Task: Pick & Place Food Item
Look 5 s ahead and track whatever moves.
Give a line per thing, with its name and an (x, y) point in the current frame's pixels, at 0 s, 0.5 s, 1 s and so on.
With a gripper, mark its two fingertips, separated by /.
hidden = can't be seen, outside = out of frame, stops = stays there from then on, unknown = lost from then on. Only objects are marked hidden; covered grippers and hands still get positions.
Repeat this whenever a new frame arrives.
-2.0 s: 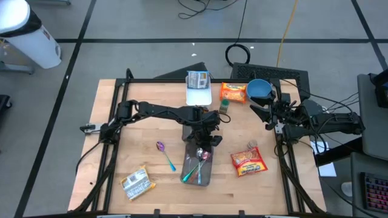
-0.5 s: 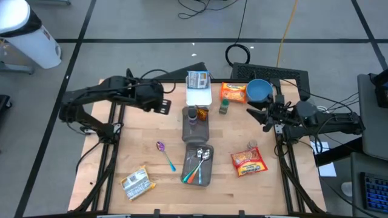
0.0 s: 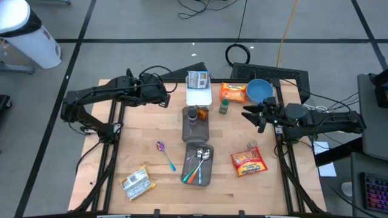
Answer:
robot's left gripper: (152, 91)/(158, 93) (158, 100)/(162, 103) (168, 114)/(170, 117) (153, 139)/(154, 141) (141, 157)/(143, 160) (165, 157)/(166, 159) (176, 159)/(177, 161) (180, 161)/(181, 163) stops
robot's right gripper: (241, 113)/(243, 108) (231, 107)/(235, 104) (223, 106)/(225, 102) (222, 103)/(225, 100) (214, 116)/(216, 112) (239, 127)/(241, 123) (264, 147)/(268, 145) (262, 159)/(266, 155) (260, 164)/(265, 160) (257, 169)/(262, 166) (257, 170)/(260, 168)

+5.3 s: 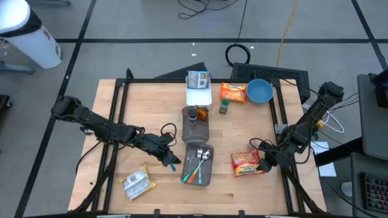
red ramen packet: (248, 163) (246, 163) (246, 166) (245, 166) (244, 159) (233, 157) (223, 160) (224, 164) (225, 165) (224, 162) (224, 159)
robot's left gripper: (180, 161)/(182, 163) (180, 161)/(182, 163) (180, 161)/(182, 163) (184, 158)/(185, 159) (193, 132)/(193, 135) (195, 111)/(195, 114) (214, 124)/(211, 125) (228, 136)/(221, 139) (231, 141)/(225, 144) (233, 140)/(227, 143) (228, 146)/(225, 147)
robot's right gripper: (257, 170)/(259, 169) (256, 170)/(257, 169) (256, 172)/(256, 172) (248, 164)/(248, 164) (249, 157)/(249, 157) (231, 154)/(231, 154) (224, 159)/(224, 159) (226, 162)/(226, 162) stops

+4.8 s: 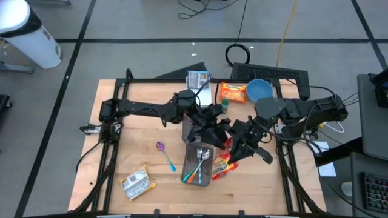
red ramen packet: (224, 160) (224, 157) (219, 154) (213, 144) (219, 117) (224, 95) (223, 95) (222, 93) (222, 90) (226, 100) (229, 110)
robot's left gripper: (230, 145)/(224, 148) (226, 148)/(225, 148) (223, 143)/(223, 143) (218, 134)/(218, 134) (214, 114)/(214, 114) (219, 87)/(219, 87) (220, 85)/(220, 85) (220, 82)/(220, 82) (220, 79)/(220, 79) (220, 83)/(220, 83) (218, 76)/(218, 80)
robot's right gripper: (226, 162)/(226, 162) (226, 163)/(226, 163) (222, 158)/(222, 158) (221, 151)/(215, 145) (227, 124)/(224, 116) (227, 98)/(231, 89) (228, 94)/(233, 86) (233, 95)/(236, 89) (235, 93)/(236, 91) (235, 92)/(235, 92) (236, 99)/(236, 99)

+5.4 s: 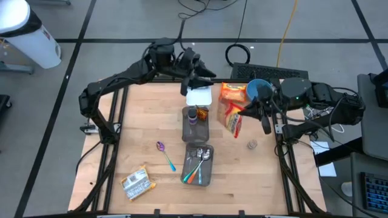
red ramen packet: (232, 118) (228, 127) (225, 135) (226, 139) (225, 138) (226, 138) (226, 136) (219, 121) (212, 105) (200, 84) (199, 80)
robot's left gripper: (216, 76)/(214, 83) (218, 95)/(215, 101) (220, 111)/(216, 117) (225, 120)/(221, 126) (225, 122)/(221, 128) (222, 126)/(221, 126) (221, 125)/(221, 125) (221, 115)/(221, 115) (211, 92)/(211, 92) (198, 72)/(198, 72) (201, 73)/(201, 73)
robot's right gripper: (238, 113)/(238, 113) (235, 128)/(235, 128) (230, 132)/(230, 132) (229, 132)/(229, 132) (229, 132)/(229, 132) (229, 131)/(229, 131) (227, 128)/(227, 128) (226, 124)/(223, 117) (223, 113)/(224, 104) (224, 94)/(230, 85) (224, 94)/(228, 88)

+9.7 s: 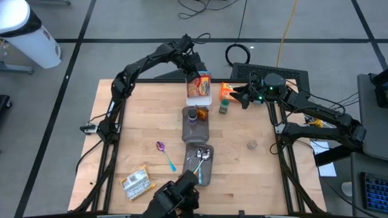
robot's left gripper: (200, 77)/(200, 77) (200, 76)/(200, 76) (201, 74)/(201, 76) (200, 61)/(201, 64) (177, 57)/(180, 61) (164, 73)/(165, 77) (153, 98)/(154, 101) (149, 131)/(151, 133) (152, 138)/(154, 140) (157, 141)/(159, 143) (160, 145)/(162, 147)
robot's right gripper: (230, 93)/(233, 89) (230, 91)/(233, 87) (231, 90)/(234, 87) (231, 91)/(234, 87) (231, 88)/(235, 83) (221, 91)/(224, 88) (212, 98)/(214, 95) (202, 105)/(203, 103) (197, 115)/(198, 112) stops

